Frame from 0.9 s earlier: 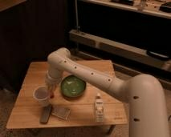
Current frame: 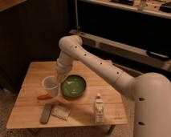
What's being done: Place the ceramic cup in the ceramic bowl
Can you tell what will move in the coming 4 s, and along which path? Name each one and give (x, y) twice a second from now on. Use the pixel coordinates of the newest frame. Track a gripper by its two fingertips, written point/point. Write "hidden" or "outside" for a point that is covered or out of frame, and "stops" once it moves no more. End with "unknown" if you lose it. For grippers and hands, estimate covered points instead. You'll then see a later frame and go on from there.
white cup: (51, 86) (58, 82) (61, 82) (69, 79) (72, 83) (72, 84) (72, 85) (73, 85) (71, 84)
robot's right gripper: (59, 82)/(57, 83) (66, 79)/(64, 79) (70, 79)/(68, 79) (78, 76)/(76, 76) (78, 80)/(77, 80) (79, 82)/(78, 81) (82, 83)/(75, 83) (88, 84)/(71, 82) (88, 84)/(70, 83)

